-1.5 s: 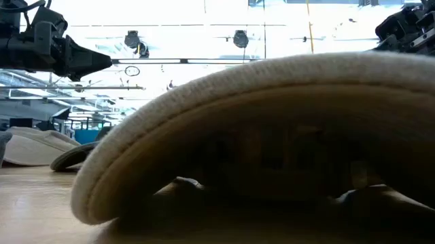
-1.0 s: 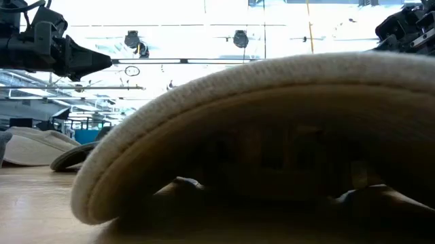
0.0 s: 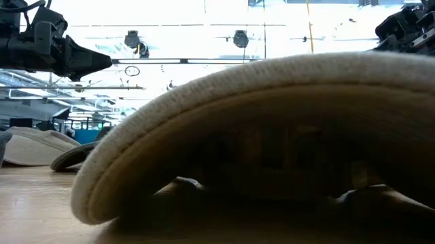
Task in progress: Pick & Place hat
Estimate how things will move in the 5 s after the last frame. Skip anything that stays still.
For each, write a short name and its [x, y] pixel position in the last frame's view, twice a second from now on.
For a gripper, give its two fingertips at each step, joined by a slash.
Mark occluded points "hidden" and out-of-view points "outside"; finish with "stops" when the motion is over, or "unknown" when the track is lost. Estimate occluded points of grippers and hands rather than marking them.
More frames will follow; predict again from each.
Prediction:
robot's left gripper: [113, 62]/[111, 59] [113, 62]/[111, 58] [113, 62]/[111, 59] [113, 62]/[111, 59] [113, 62]/[111, 58] [113, 62]/[111, 58] [113, 62]/[111, 58] [112, 56]/[110, 50] [109, 33]/[107, 25] [118, 24]/[114, 15] [159, 7]/outside
robot's right gripper: [343, 72]/[343, 72] [343, 72]/[343, 72] [343, 72]/[343, 72] [343, 72]/[343, 72] [343, 72]/[343, 72] [343, 72]/[343, 72] [343, 71]/[343, 71] [338, 49]/[338, 49] [328, 56]/[328, 56] [315, 56]/[313, 60] [281, 67]/[280, 72]

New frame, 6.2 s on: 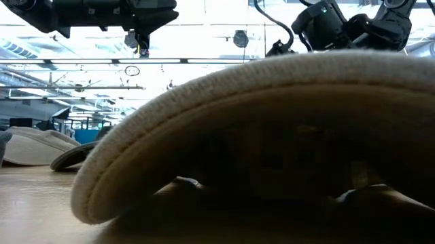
robot's left gripper: [178, 11]/[176, 3] [177, 7]/outside [177, 7]/outside [176, 7]/outside [177, 5]/outside [177, 6]/outside [177, 20]/[176, 13] [176, 42]/[175, 36] [176, 42]/[174, 36] [175, 45]/[173, 39] [176, 42]/[174, 36]
robot's right gripper: [248, 112]/[250, 115] [237, 125]/[239, 127] [238, 134]/[240, 135] [241, 116]/[242, 116] [241, 63]/[241, 63] [236, 93]/[236, 93] [238, 117]/[238, 117] [240, 120]/[240, 120] [240, 118]/[240, 118] [238, 58]/[239, 62] [245, 69]/[246, 73]

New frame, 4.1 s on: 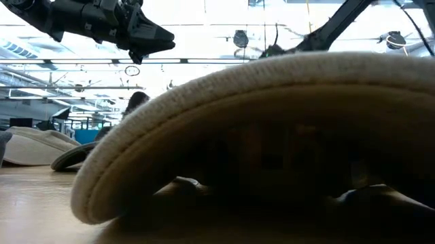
black cap: [101, 149] [101, 149] [101, 149] [101, 149] [101, 149] [100, 149] [98, 150] [110, 133] [130, 104] [150, 75] [145, 93]
robot's left gripper: [175, 43]/[174, 37] [175, 43]/[174, 37] [175, 43]/[174, 36] [170, 39]/[166, 31] [166, 56]/[163, 35] [150, 117]/[143, 107] [139, 133]/[133, 130] [131, 141]/[129, 141] [146, 85]/[146, 85] [148, 70]/[147, 70] [137, 87]/[136, 88]
robot's right gripper: [240, 110]/[240, 110] [240, 60]/[241, 64] [247, 67]/[249, 72] [258, 75]/[259, 79] [261, 56]/[261, 61] [264, 47]/[263, 53] [267, 45]/[264, 52] stops

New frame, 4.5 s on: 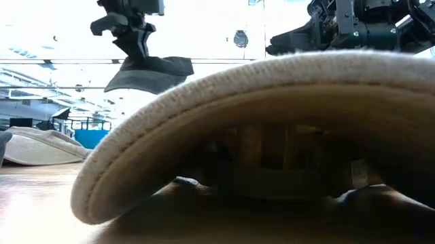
black cap: [150, 75] [145, 93] [139, 110] [133, 127] hidden hidden hidden hidden hidden hidden hidden
robot's left gripper: [148, 70]/[147, 70] [137, 87]/[136, 88] [133, 113]/[133, 114] [136, 124]/[136, 124] [142, 124]/[141, 125] [144, 123]/[143, 124] [156, 94]/[156, 94] [128, 53]/[125, 50] [56, 38]/[51, 32] outside outside
robot's right gripper: [269, 40]/[266, 48] [270, 44]/[266, 50] [269, 44]/[266, 50] [266, 55]/[265, 59] [266, 58]/[265, 62] [266, 59]/[265, 62] [269, 52]/[268, 57] [276, 48]/[274, 53] [277, 51]/[275, 57] [278, 55]/[276, 62] [280, 50]/[278, 58]

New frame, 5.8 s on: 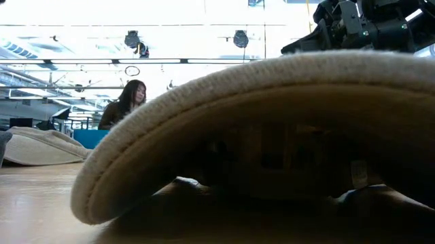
grey cap: [3, 146] [10, 120] [17, 95] [24, 70] [88, 74] [116, 87] [142, 98] [140, 117] hidden hidden hidden
robot's left gripper: outside outside outside outside [79, 60]/[78, 60] [106, 80]/[106, 80] [138, 93]/[138, 93] [139, 112]/[139, 112] [138, 119]/[138, 119] [124, 134]/[124, 134] [127, 137]/[125, 138]
robot's right gripper: [280, 50]/[278, 58] [280, 51]/[278, 58] [280, 51]/[278, 58] [280, 50]/[278, 58] [280, 50]/[278, 58] [281, 52]/[278, 59] [282, 57]/[279, 63] [283, 61]/[280, 67] [286, 68]/[283, 73] [287, 67]/[283, 73] [285, 61]/[282, 67]

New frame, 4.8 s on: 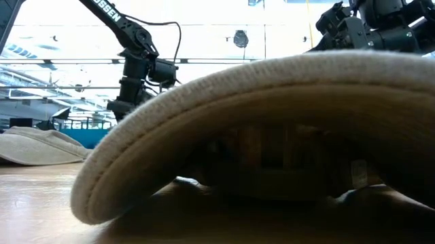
robot's left gripper: [122, 137]/[121, 137] [135, 137]/[132, 139] [138, 138]/[134, 143] [140, 134]/[139, 140] [141, 122]/[138, 128] [150, 84]/[156, 87] [196, 68]/[202, 61] [196, 73]/[198, 64] [196, 70]/[197, 61] [195, 69]/[196, 58] [191, 73]/[191, 62]
robot's right gripper: [285, 62]/[282, 68] [285, 62]/[282, 68] [285, 62]/[282, 68] [284, 65]/[281, 70] [282, 69]/[280, 73] [280, 68]/[279, 72] [279, 69]/[279, 75] [288, 86]/[288, 90] [354, 102]/[351, 105] [388, 117]/[381, 121] [406, 136]/[399, 139]

